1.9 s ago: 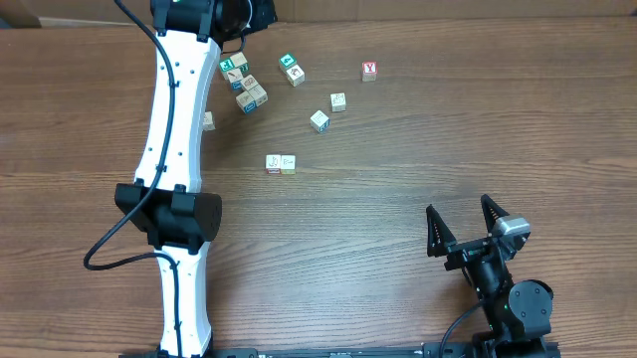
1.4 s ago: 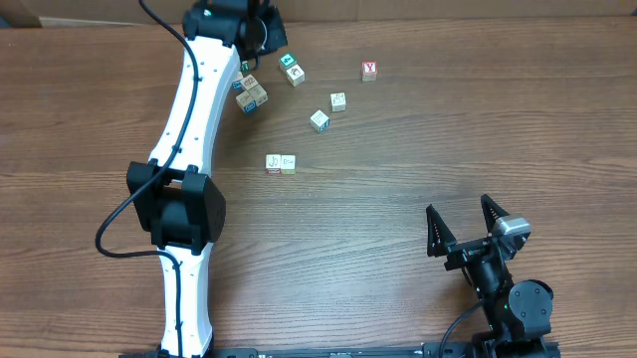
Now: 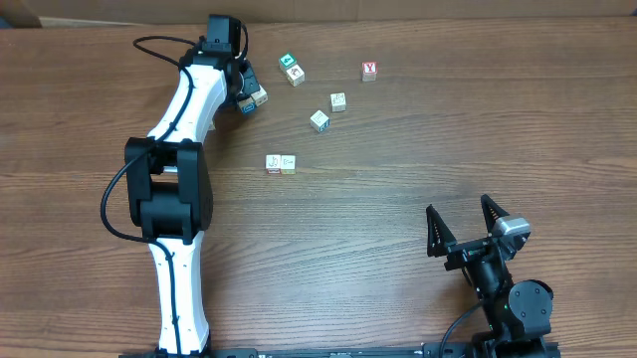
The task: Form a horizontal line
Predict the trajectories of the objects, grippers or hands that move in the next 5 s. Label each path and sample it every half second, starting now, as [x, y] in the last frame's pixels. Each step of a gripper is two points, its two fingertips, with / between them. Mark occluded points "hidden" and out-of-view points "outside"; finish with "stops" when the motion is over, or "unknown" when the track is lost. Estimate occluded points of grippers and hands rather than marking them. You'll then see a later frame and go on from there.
wooden letter block with blue side: [259, 95] [272, 94] stops
wooden letter block with blue side: [246, 103] [252, 101] [249, 102] [246, 103] [235, 103] [229, 103] stops
robot's left gripper: [240, 91]/[241, 91] [276, 82]/[277, 82] [269, 79]/[270, 79] [244, 99]/[245, 99] [220, 93]/[228, 91] [241, 56]/[256, 55] [244, 72]/[260, 73] [247, 78]/[260, 80] [246, 81]/[261, 82] [249, 81]/[258, 82] [243, 61]/[253, 60]

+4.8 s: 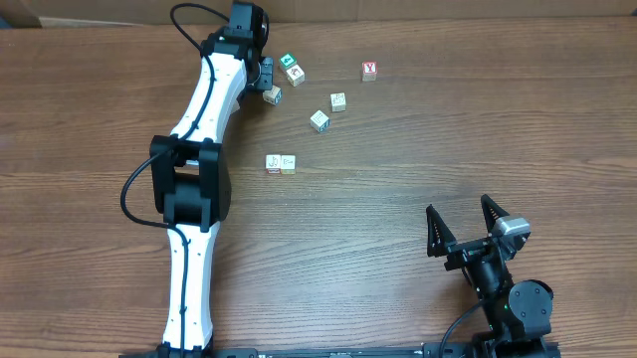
robot's left gripper: [248, 78]/[257, 78] [237, 40]/[248, 39] [298, 102]/[308, 102] [340, 160]/[349, 158] [342, 167]/[350, 165] [337, 164]/[345, 162] [336, 165]/[345, 164] [325, 169]/[333, 169] [324, 167]/[332, 167] stops

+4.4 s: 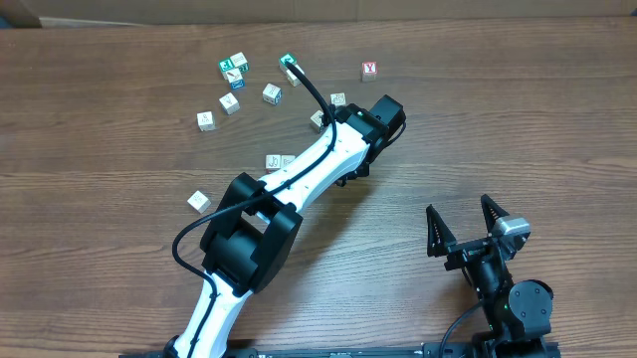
robot's left gripper: [324, 167]/[332, 166] [321, 167]/[335, 166] [319, 168]/[335, 167] [317, 131]/[341, 130] [203, 105]/[253, 85] [113, 124]/[158, 93] [102, 128]/[146, 95] stops
robot's right gripper: [433, 207]/[481, 196] [433, 207]/[481, 196] [433, 207]/[481, 196] [433, 207]/[481, 196] [433, 207]/[481, 196] [433, 207]/[481, 196] [433, 207]/[481, 196] [433, 207]/[481, 196] [437, 205]/[486, 194] [447, 198]/[499, 188] [470, 188]/[528, 178]

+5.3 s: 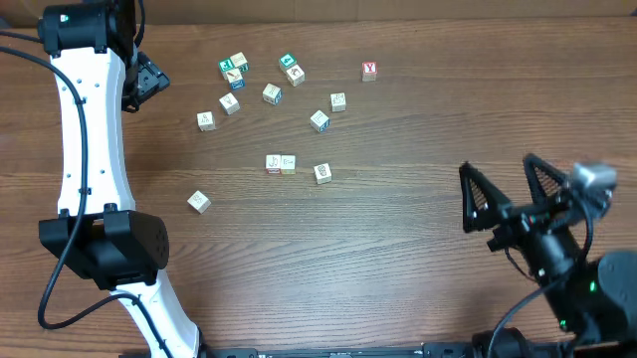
robot's right gripper: [465, 163]/[521, 153] [435, 93]/[487, 99] [398, 81]/[428, 87] [341, 123]/[376, 125] [328, 150]/[362, 151] [319, 168]/[351, 166] [316, 172]/[350, 170] [316, 175]/[354, 173] [322, 175]/[349, 173] [315, 176]/[343, 173] [316, 174]/[341, 171]

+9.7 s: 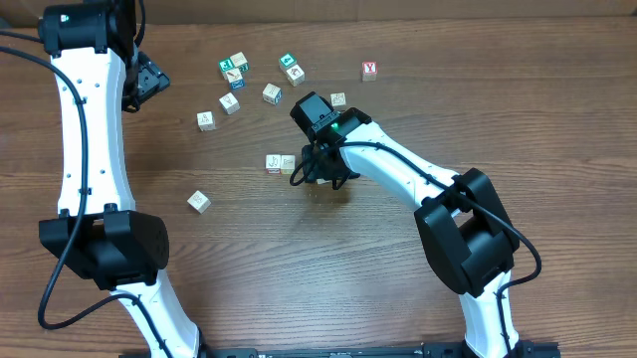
robot's right gripper: [314, 172]/[341, 169] [321, 172]/[341, 169] [323, 172]/[338, 171] [317, 163]/[329, 162] [320, 170]/[337, 169] [320, 166]/[330, 165] [314, 164]/[324, 164] stops

